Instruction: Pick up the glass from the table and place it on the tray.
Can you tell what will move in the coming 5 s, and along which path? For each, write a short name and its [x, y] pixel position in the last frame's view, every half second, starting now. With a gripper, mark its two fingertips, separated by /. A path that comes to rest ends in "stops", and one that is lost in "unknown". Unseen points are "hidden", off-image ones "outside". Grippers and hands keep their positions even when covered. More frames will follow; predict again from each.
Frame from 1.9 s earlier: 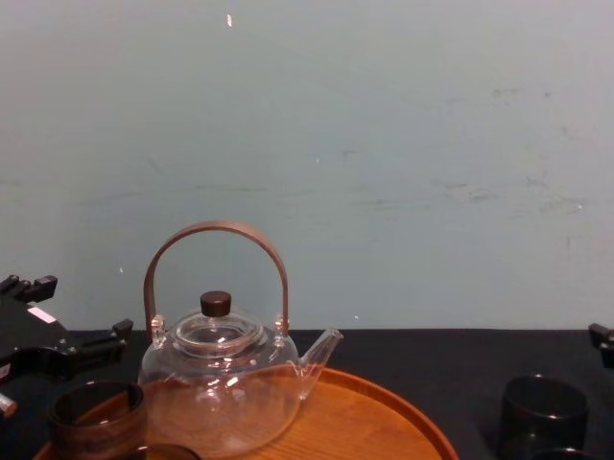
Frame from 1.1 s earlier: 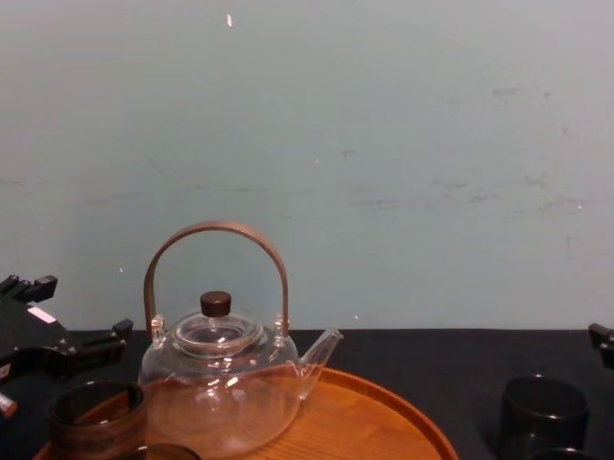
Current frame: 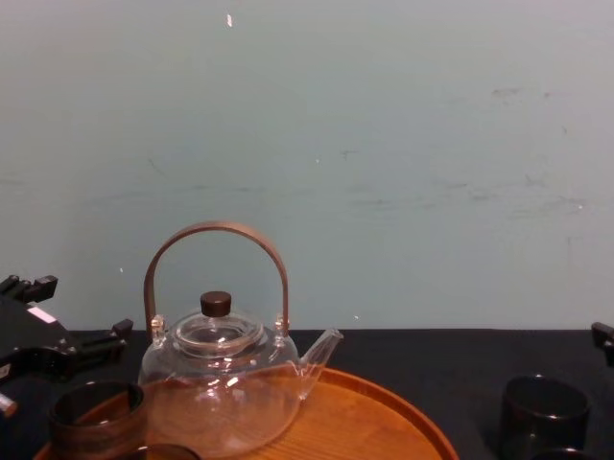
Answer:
right gripper: [596, 332]/[612, 291] outside outside outside outside outside outside [547, 458]/[579, 458] [538, 458]/[572, 458] [534, 458]/[568, 458] [533, 458]/[568, 457]

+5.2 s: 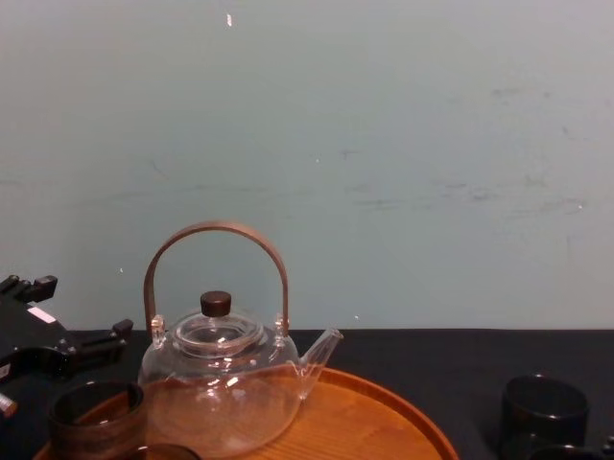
dark tinted glass: [561, 454] [536, 441] [498, 428] [412, 416] [359, 426] [338, 446] [329, 455] stops
right gripper: [533, 458]/[568, 457] [506, 458]/[540, 427] [466, 456]/[500, 398] [378, 443]/[418, 384] [321, 451]/[364, 395] [300, 458]/[344, 431] [290, 458]/[335, 455] [286, 458]/[333, 458] [286, 458]/[335, 458] [293, 458]/[342, 458] [336, 458]/[377, 458]

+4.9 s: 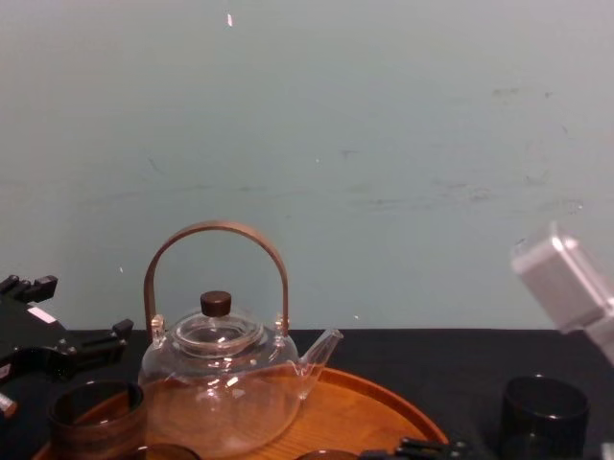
right gripper: [321, 458]/[364, 458] [399, 458]/[435, 453] [478, 458]/[513, 436] [545, 453]/[588, 411] [556, 451]/[604, 409] [554, 449]/[606, 413] [528, 450]/[580, 409] [504, 448]/[554, 403] [498, 443]/[544, 399] [498, 442]/[543, 401] [500, 434]/[545, 393]

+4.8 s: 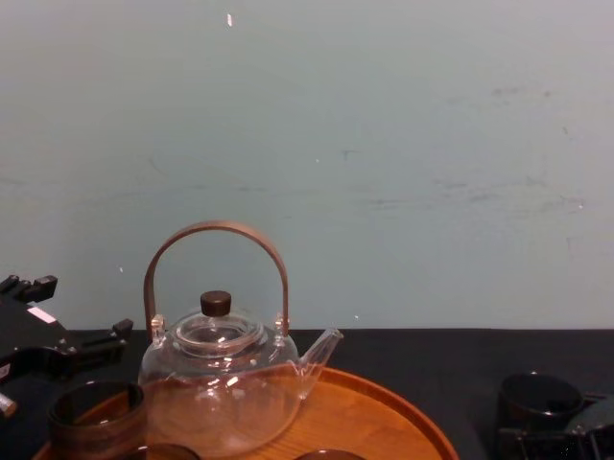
dark tinted glass: [539, 421] [542, 404] [493, 370] [436, 360] [392, 385] [374, 410] [368, 424] stops
right gripper: [499, 442]/[543, 401] [502, 422]/[547, 381] [454, 388]/[499, 349] [398, 381]/[443, 340] [357, 409]/[400, 365] [341, 437]/[383, 391] [334, 454]/[378, 406] [336, 456]/[381, 409] [337, 458]/[385, 414] [341, 457]/[388, 409] [365, 450]/[408, 398]

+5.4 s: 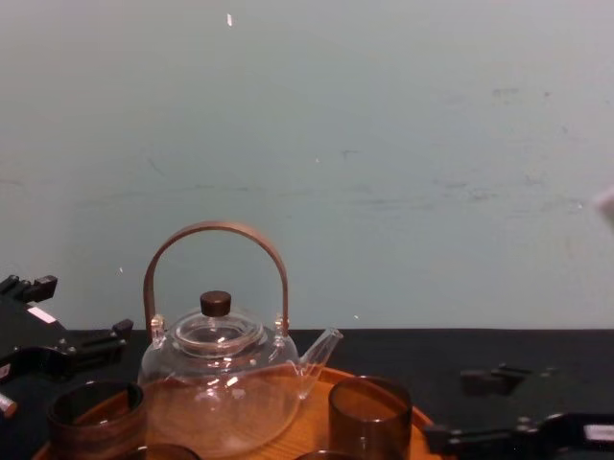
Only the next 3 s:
right gripper: [428, 440]/[464, 382] [491, 394]/[539, 345] [555, 349]/[612, 309] [560, 374]/[612, 333] stops

